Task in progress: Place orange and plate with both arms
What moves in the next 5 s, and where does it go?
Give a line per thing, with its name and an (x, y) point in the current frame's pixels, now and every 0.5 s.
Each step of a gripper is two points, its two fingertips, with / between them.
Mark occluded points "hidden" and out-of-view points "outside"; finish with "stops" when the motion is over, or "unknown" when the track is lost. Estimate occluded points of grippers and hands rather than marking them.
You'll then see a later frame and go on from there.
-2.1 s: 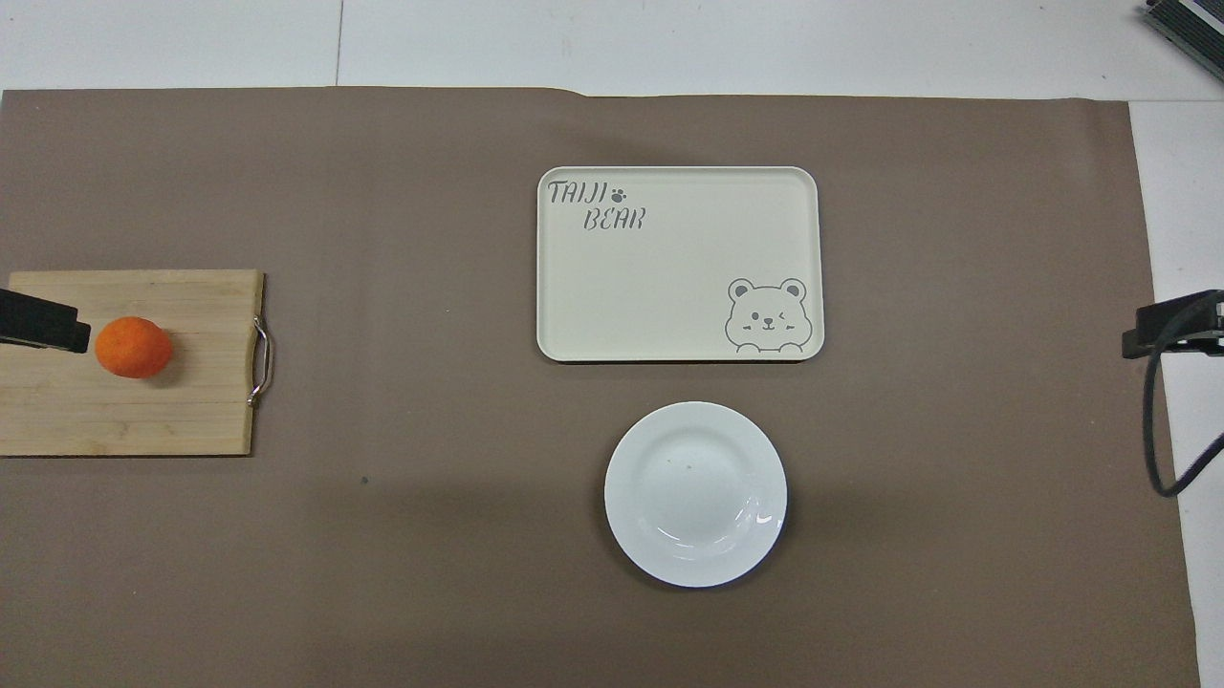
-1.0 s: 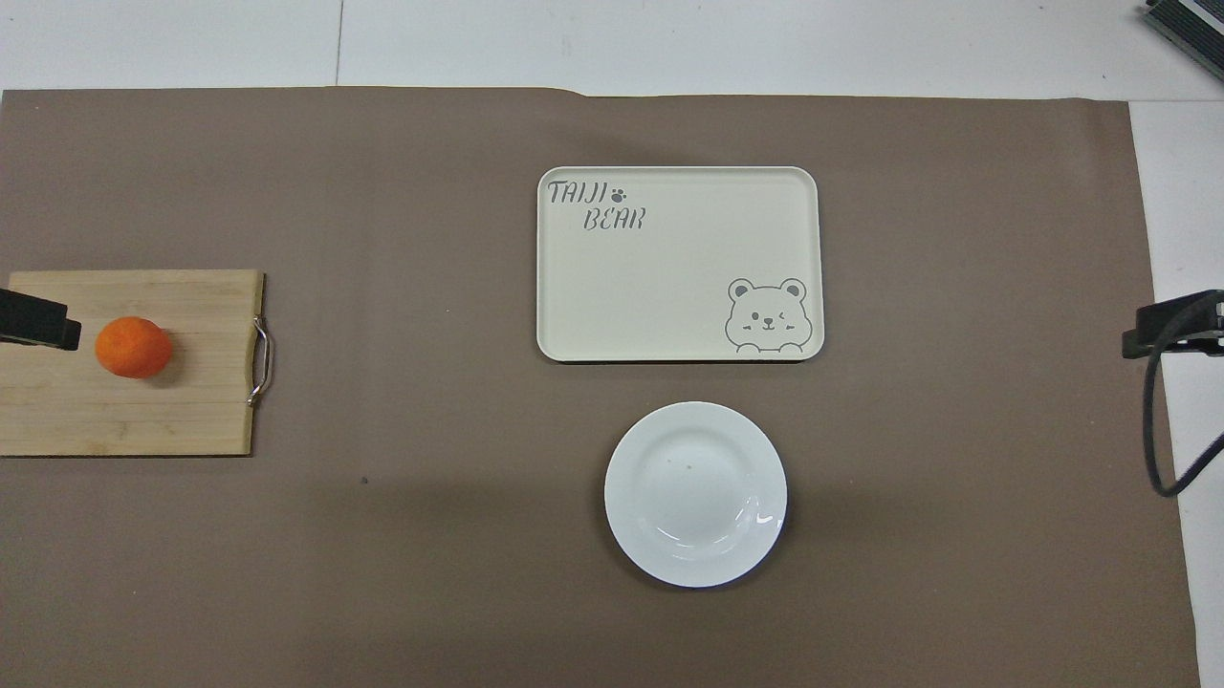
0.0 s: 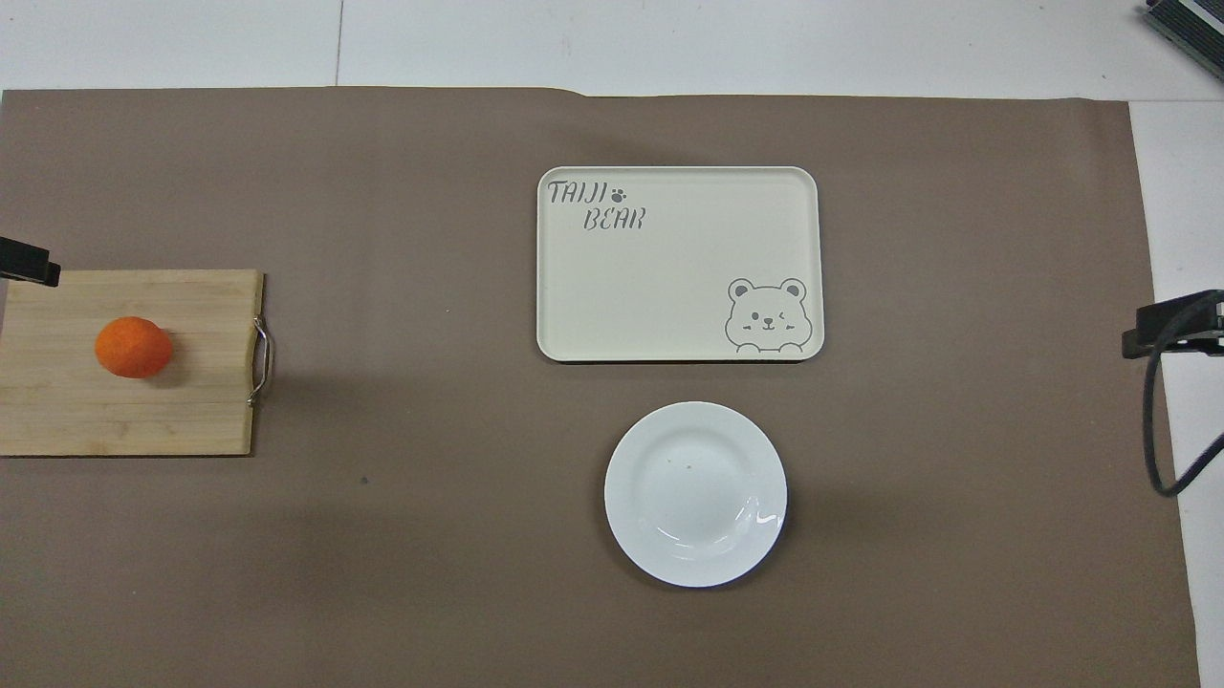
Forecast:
orange: (132, 348) (132, 348) (132, 348) (132, 348) (129, 344) (110, 319) (91, 290) (216, 282) (383, 311) hidden hidden
robot's left gripper: (41, 272)/outside (108, 305)/(27, 297) (146, 330)/(72, 323) (164, 344)/(94, 339) (166, 348)/(110, 344) (133, 313)/(71, 310) (130, 285)/(59, 287) (252, 274)/(181, 281) (421, 300)/(351, 310) (588, 363)/(521, 371) (685, 429)/(624, 436)

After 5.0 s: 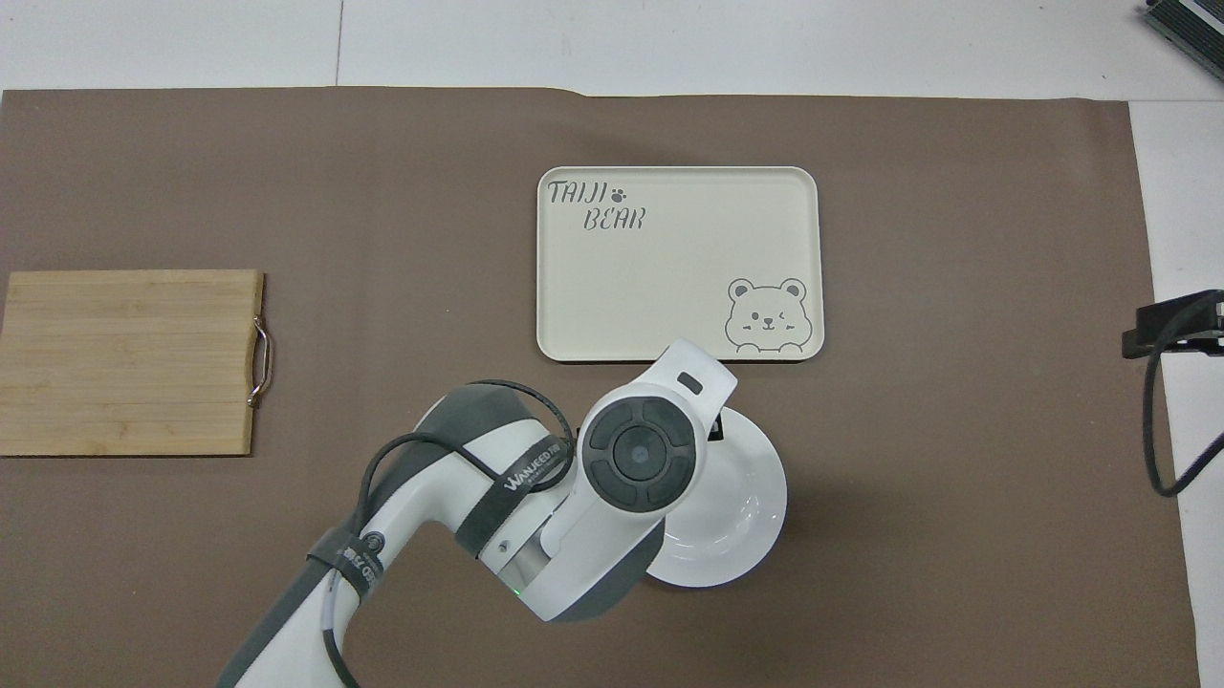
robot's left gripper: (681, 422)/(619, 429) (712, 469)/(655, 477) (727, 481)/(660, 489) (652, 401)/(575, 417) (456, 292)/(373, 305) (260, 291)/(171, 292) (145, 310)/(40, 302) stops
robot's right gripper: outside/(1134, 348) outside/(1134, 348) outside/(1134, 348) outside/(1134, 348) outside/(1134, 348) (1201, 359)/(1092, 346) (995, 354)/(916, 346) (874, 404)/(821, 403) (804, 441)/(759, 439) (788, 456)/(746, 457) (774, 472)/(736, 470)

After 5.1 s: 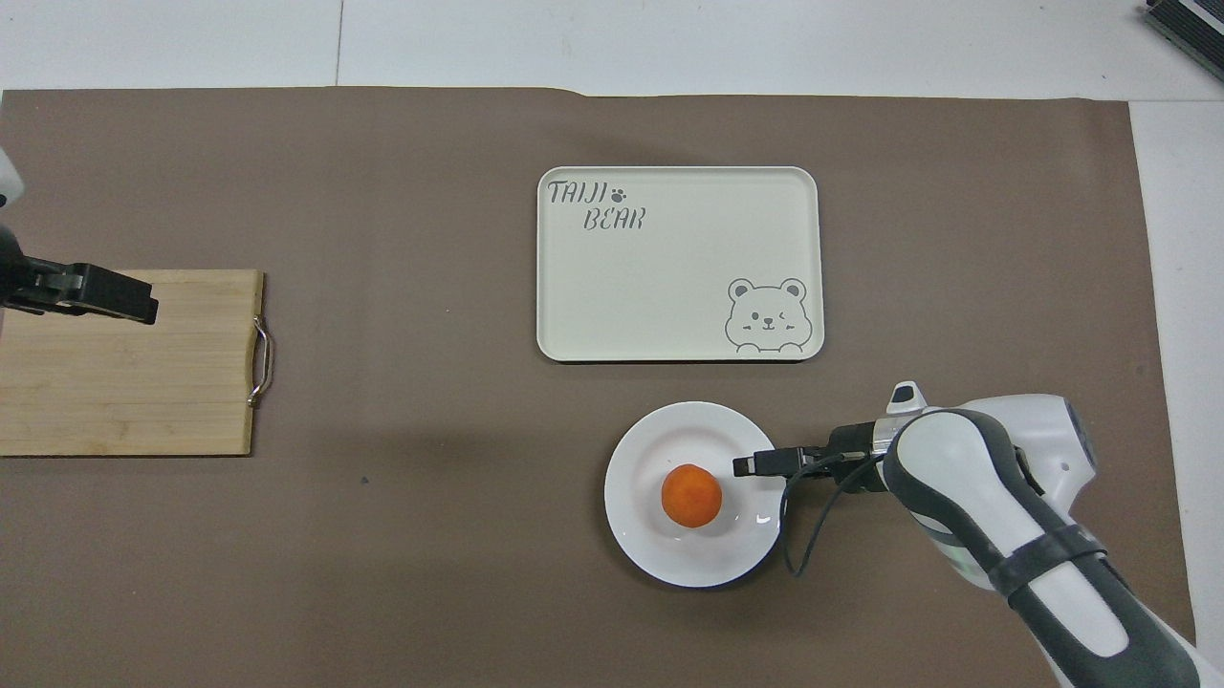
orange: (690, 495) (690, 495) (672, 483) (658, 444) (670, 367) (695, 287) (716, 240) (709, 233) (693, 239) stops
white plate: (694, 493) (694, 493) (682, 494) (675, 477) (673, 417) (682, 334) (683, 275) (679, 256) (670, 262) stops
robot's right gripper: (773, 473)/(735, 470) (757, 473)/(739, 471) (746, 472)/(743, 472) (754, 448)/(752, 448) (744, 398)/(742, 398) (758, 300)/(757, 300) (757, 247)/(756, 246) (740, 251)/(739, 250) (742, 251)/(740, 250) (739, 255)/(738, 254) (779, 261)/(750, 253)

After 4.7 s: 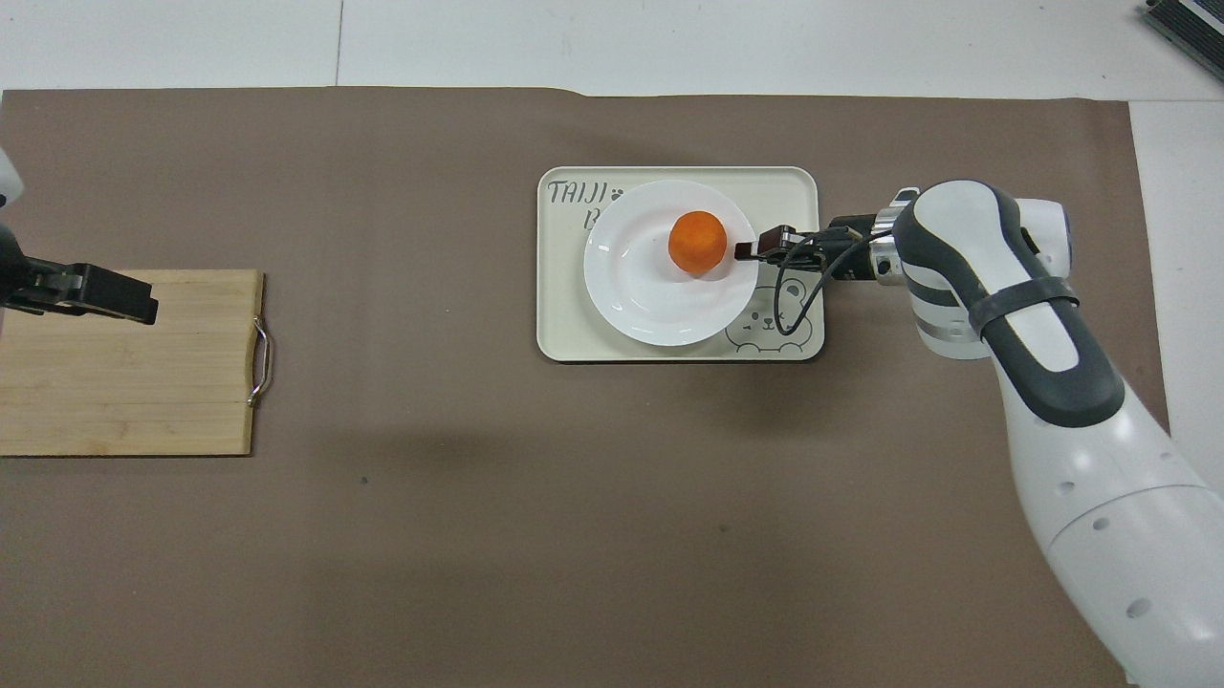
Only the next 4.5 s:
robot's right gripper: (753, 265)/(740, 260) (819, 251)/(778, 245) (934, 226)/(870, 223) (1042, 274)/(964, 259) (1177, 306)/(1080, 291) (1219, 330)/(1109, 319) (1204, 354)/(1097, 348) (1198, 359)/(1091, 355) (1209, 340)/(1096, 339) (1206, 339)/(1094, 338)

